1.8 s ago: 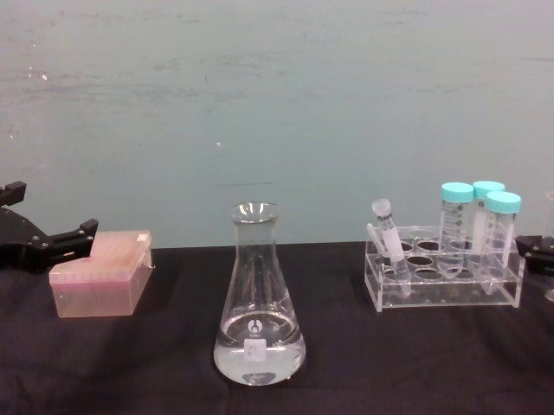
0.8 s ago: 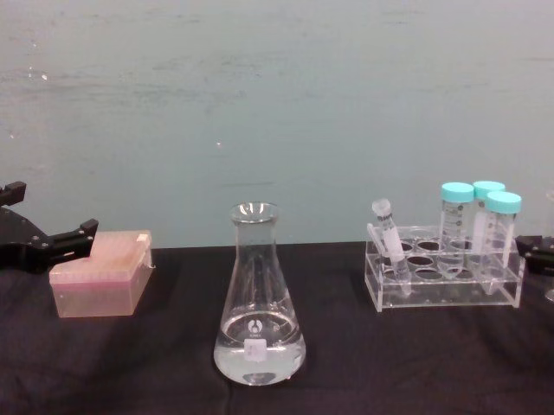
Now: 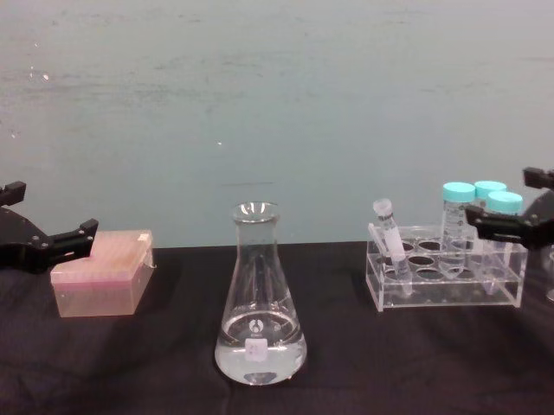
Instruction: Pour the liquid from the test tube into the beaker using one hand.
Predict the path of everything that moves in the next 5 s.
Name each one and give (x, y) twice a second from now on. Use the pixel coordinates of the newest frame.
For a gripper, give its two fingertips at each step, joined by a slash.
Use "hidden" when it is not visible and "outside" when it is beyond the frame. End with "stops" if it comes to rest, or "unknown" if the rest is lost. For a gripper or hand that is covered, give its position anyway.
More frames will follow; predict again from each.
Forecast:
right gripper: (471, 214)/(529, 176) (428, 195)/(480, 161) (405, 209)/(450, 176) (394, 219)/(437, 185) (383, 228)/(423, 194) (373, 235)/(411, 202) (370, 237)/(408, 204) (370, 238)/(408, 204) (372, 235)/(404, 208) (381, 229)/(397, 214) (384, 227)/(395, 215)

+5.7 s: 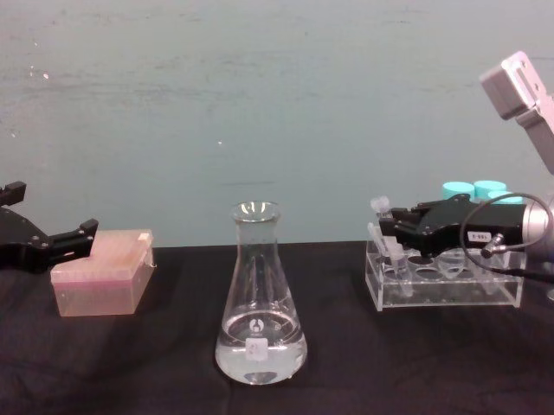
small clear test tube: (393, 245) (395, 234) (398, 217) (395, 198) (388, 180) (381, 163) (368, 150) (351, 143) (334, 145) (318, 148) (302, 150)
right gripper: (384, 227)/(395, 215) (387, 215)/(398, 204) (390, 198)/(402, 187) (388, 180)/(400, 168) (381, 164)/(393, 150) (374, 148)/(386, 133) (359, 137)/(370, 120) (339, 133)/(350, 113) (322, 139)/(331, 117) (305, 144)/(312, 121) (288, 150)/(293, 125)

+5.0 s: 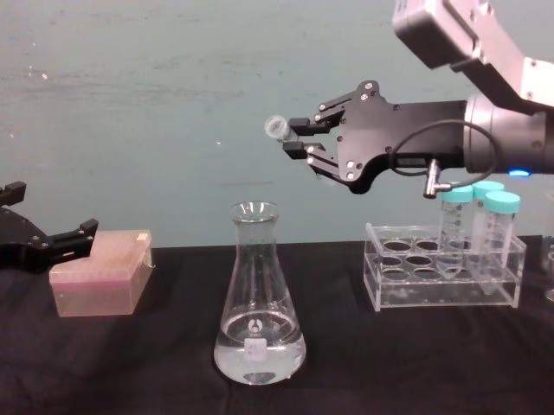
small clear test tube: (302, 150) (300, 152) (294, 154) (296, 158) (296, 159) (294, 160) (292, 161) stops
right gripper: (288, 150)/(293, 125) (287, 156)/(290, 131) (281, 163)/(284, 137) (285, 167)/(286, 141) (286, 169)/(286, 143) (285, 172)/(284, 146) (282, 174)/(280, 148) (282, 179)/(279, 154) stops

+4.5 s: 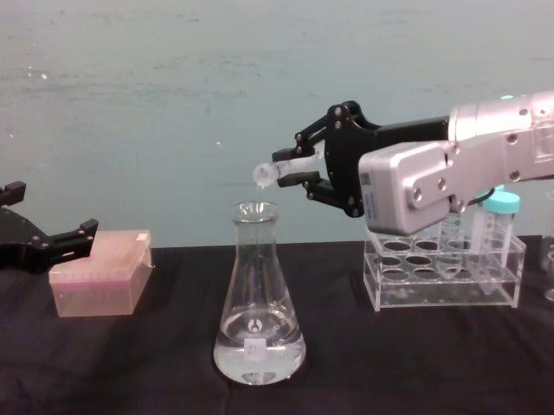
small clear test tube: (291, 165) (290, 164) (289, 160) (289, 159) (296, 149) (327, 131) (363, 139) (378, 169) (390, 192) (391, 209) (389, 220)
right gripper: (282, 182)/(276, 156) (281, 182)/(275, 156) (282, 177)/(275, 152) (283, 175)/(275, 151) (287, 162)/(282, 137) (314, 131)/(318, 108) (352, 124)/(363, 107) (370, 151)/(381, 139) (382, 172)/(393, 160) (383, 188)/(395, 178) (381, 200)/(392, 189)

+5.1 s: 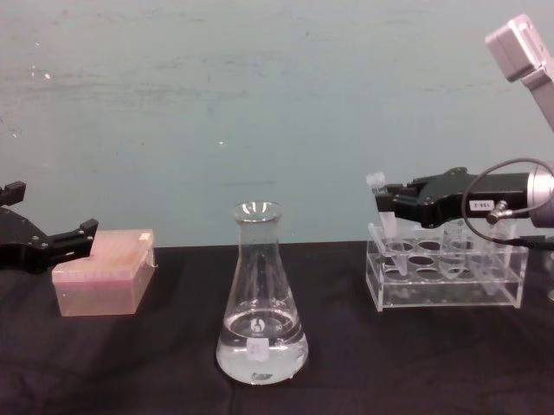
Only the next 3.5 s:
small clear test tube: (389, 222) (390, 230) (392, 238) (394, 246) stops
right gripper: (381, 202)/(391, 191) (377, 205)/(394, 188) (372, 209)/(397, 186) (368, 212)/(400, 183) stops

